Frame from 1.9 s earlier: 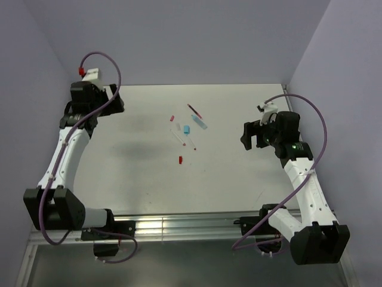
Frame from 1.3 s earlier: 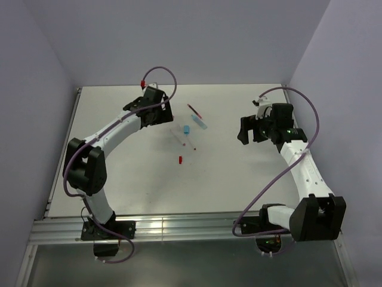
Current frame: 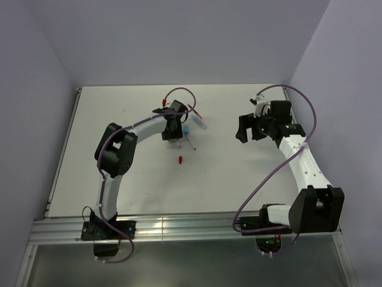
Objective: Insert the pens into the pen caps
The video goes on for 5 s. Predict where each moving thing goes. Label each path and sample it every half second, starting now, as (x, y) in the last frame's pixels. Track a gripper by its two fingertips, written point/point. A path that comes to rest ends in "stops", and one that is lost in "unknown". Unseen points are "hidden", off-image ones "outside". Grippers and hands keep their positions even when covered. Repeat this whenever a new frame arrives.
white pen with pink tip: (176, 138) (173, 139) (174, 124) (176, 96) (176, 103) (174, 103) (176, 106) (184, 106) (192, 107) (209, 113) (213, 122)
robot's left gripper: (169, 139)/(177, 138) (173, 140)/(173, 140) (173, 124)/(173, 124) (179, 100)/(179, 100) (175, 102)/(175, 102) (174, 105)/(174, 105) (171, 106)/(171, 106) (171, 106)/(171, 106) (166, 100)/(169, 98) (158, 82)/(164, 82) (168, 108)/(173, 108)
robot's right gripper: (236, 136)/(253, 131) (233, 136)/(249, 131) (221, 129)/(233, 126) (205, 117)/(212, 113) (181, 121)/(185, 118) (169, 124)/(171, 122) (166, 124)/(167, 124) (166, 123)/(166, 123) (175, 123)/(175, 123) (205, 129)/(207, 129) (211, 137)/(212, 137)

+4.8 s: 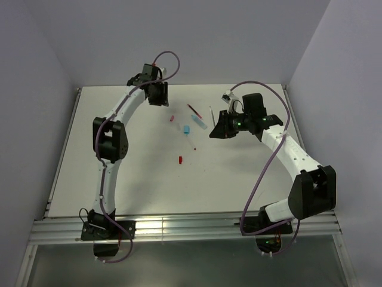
white pen with pink tip: (213, 121) (213, 123) (212, 125) (211, 126) (212, 126) (212, 127) (212, 126) (211, 118) (208, 125) (197, 122) (184, 119)
pink pen cap: (172, 118) (172, 118) (172, 118) (168, 125) (161, 143) (161, 145) (160, 142) (156, 117) (153, 87) (160, 89) (165, 90)
robot's left gripper: (161, 105)/(168, 105) (167, 111)/(173, 112) (169, 114)/(175, 115) (170, 122)/(170, 122) (161, 141)/(163, 141) (160, 143)/(164, 144) (161, 144)/(162, 144) (156, 110)/(157, 110) (153, 84)/(153, 84) (159, 85)/(159, 85) (163, 84)/(163, 84)
robot's right gripper: (210, 136)/(212, 135) (211, 138)/(212, 138) (209, 140)/(211, 140) (209, 141)/(211, 141) (210, 142)/(211, 141) (210, 142)/(211, 142) (210, 143)/(211, 142) (208, 133)/(209, 132) (205, 142)/(205, 140) (194, 140)/(194, 138) (182, 137)/(182, 136)

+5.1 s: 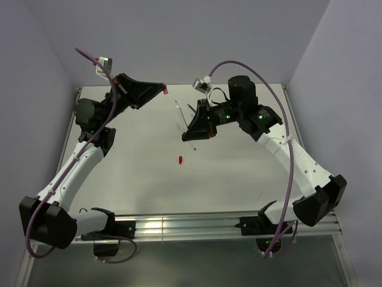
white pen with pink tip: (183, 118) (181, 118) (181, 118) (181, 118) (182, 113) (182, 109) (182, 113) (181, 115) stops
pink pen cap: (165, 90) (171, 92) (173, 96) (174, 100) (175, 96) (176, 92) (175, 97) (174, 100) stops
robot's left gripper: (164, 84)/(164, 84) (170, 87)/(170, 87) (172, 89)/(172, 89) (174, 94)/(174, 94) (176, 100)/(175, 104) (155, 77)/(160, 84) (164, 77)/(169, 82) (172, 86)/(175, 91) (174, 90)/(175, 94) (174, 91)/(175, 95) (176, 95)/(176, 96)
robot's right gripper: (182, 138)/(182, 137) (181, 139)/(181, 137) (180, 139)/(180, 137) (181, 137)/(181, 136) (180, 129)/(180, 128) (184, 124)/(184, 122) (182, 128)/(183, 126) (180, 131)/(181, 128) stops

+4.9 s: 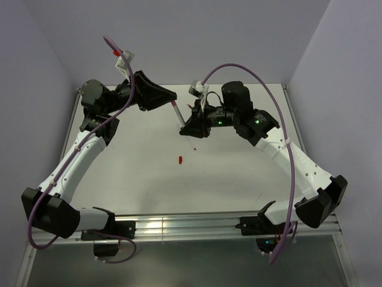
white pen with pink tip: (180, 117) (181, 120) (182, 126) (183, 127) (184, 130) (184, 130) (185, 131) (187, 132) (188, 133) (187, 137) (186, 141)
pink pen cap: (173, 102) (174, 105) (176, 111) (177, 113) (177, 116) (176, 117) (177, 118) (178, 120) (178, 121) (178, 124) (177, 128)
robot's left gripper: (176, 94)/(176, 96) (177, 99)/(177, 99) (179, 105)/(179, 105) (180, 107)/(181, 108) (180, 111)/(180, 112) (178, 111)/(178, 111) (180, 114)/(180, 114) (181, 115)/(181, 115) (181, 116)/(181, 116) (181, 118)/(181, 118) (179, 123)/(179, 123)
robot's right gripper: (179, 132)/(180, 130) (181, 136)/(182, 134) (182, 142)/(183, 141) (184, 144)/(185, 142) (187, 146)/(188, 145) (187, 146)/(188, 145) (188, 149)/(189, 147) (192, 148)/(193, 146) (193, 147)/(194, 146) (190, 152)/(191, 151) (190, 157)/(191, 155)

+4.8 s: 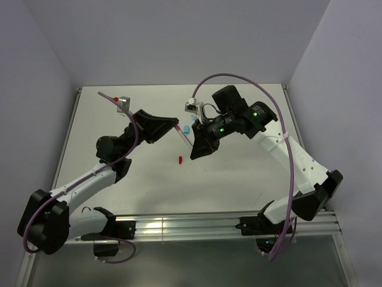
white pen with pink tip: (186, 140) (186, 142) (188, 140) (189, 138) (186, 142) (169, 125) (128, 121) (113, 141) (108, 150) stops
pink pen cap: (177, 127) (177, 129) (179, 128) (181, 126) (180, 128) (166, 111) (127, 109) (113, 129) (108, 139) stops
robot's left gripper: (179, 122)/(179, 122) (180, 124)/(179, 125) (183, 124)/(183, 125) (185, 122)/(185, 123) (179, 113)/(179, 114) (170, 107)/(171, 107) (124, 104)/(126, 104) (108, 127)/(109, 127) (111, 138)/(112, 138) stops
robot's right gripper: (190, 155)/(191, 154) (190, 158)/(191, 157) (191, 157)/(192, 156) (193, 154)/(194, 152) (187, 145)/(189, 142) (179, 136)/(187, 119) (188, 136)/(199, 120) (191, 137)/(201, 122) stops

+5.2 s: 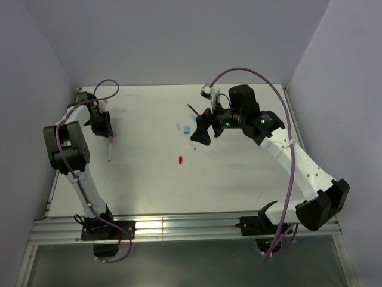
dark red pen: (195, 111) (195, 111) (195, 111) (195, 111) (195, 111) (195, 111) (195, 111) (195, 111) (196, 111) (197, 107) (193, 121)
robot's left gripper: (108, 136)/(113, 135) (103, 89)/(116, 91) (116, 95)/(128, 99) (119, 100)/(130, 103) (119, 103)/(131, 106) (120, 106)/(131, 108) (121, 109)/(132, 111) (121, 108)/(132, 110) (121, 110)/(133, 111) (120, 100)/(134, 102) (132, 102)/(141, 116)
robot's right gripper: (191, 137)/(202, 123) (195, 131)/(208, 121) (197, 122)/(208, 116) (196, 113)/(203, 110) (193, 110)/(200, 106) (192, 108)/(199, 105) (193, 113)/(200, 110) (195, 115)/(200, 114) (197, 115)/(198, 115) (200, 108)/(201, 108) (199, 110)/(199, 110)

